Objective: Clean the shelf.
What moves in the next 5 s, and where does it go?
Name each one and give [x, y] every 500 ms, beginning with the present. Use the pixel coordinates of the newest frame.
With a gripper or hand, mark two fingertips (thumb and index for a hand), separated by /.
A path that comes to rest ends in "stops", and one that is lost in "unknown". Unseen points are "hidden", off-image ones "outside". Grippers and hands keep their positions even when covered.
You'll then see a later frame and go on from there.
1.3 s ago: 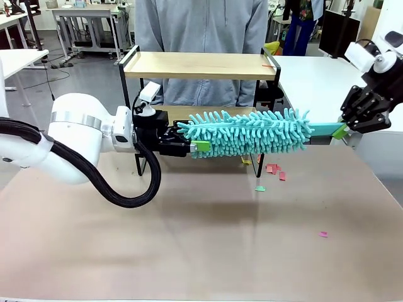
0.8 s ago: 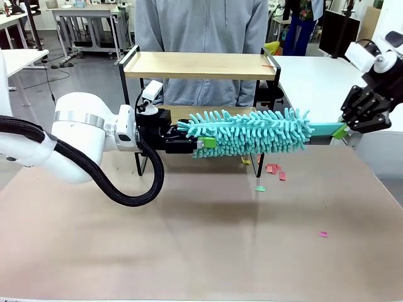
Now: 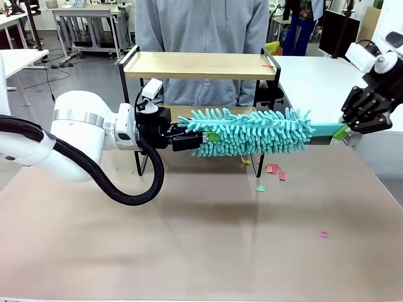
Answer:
turquoise microfiber duster: [268, 131] [268, 133] [268, 134] [269, 135] [269, 129] [255, 86] [193, 26] [94, 6] [39, 18] [39, 49] [41, 67]
robot's left gripper: [223, 137]/[223, 134] [222, 138]/[223, 134] [222, 138]/[223, 135] [222, 138]/[223, 135] [222, 139]/[223, 135] [214, 91]/[214, 88] [169, 22]/[167, 21] outside [14, 13]/[7, 13] [30, 56]/[24, 56] [37, 87]/[32, 88]
robot's right gripper: [332, 135]/[334, 139] [332, 130]/[339, 141] [347, 103]/[355, 119] outside outside stops

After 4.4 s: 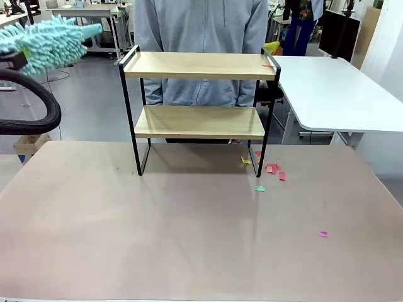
turquoise microfiber duster: [39, 46] [40, 63] [42, 81] [43, 91] [44, 91] [45, 89] [46, 87] [49, 87] [54, 90] [59, 86] [51, 87]
human hand: outside outside outside outside [77, 97]/[87, 104] [66, 65]/[79, 77] [67, 65]/[80, 76] [69, 64]/[82, 76] [72, 65]/[85, 77] [78, 64]/[89, 77] [74, 66]/[86, 80]
robot's left gripper: [27, 48]/[20, 48] [38, 84]/[33, 84] [38, 91]/[33, 92] [36, 94]/[31, 95] [36, 94]/[31, 95] [36, 93]/[31, 94] [44, 88]/[20, 94] [21, 52]/[0, 65] outside outside outside

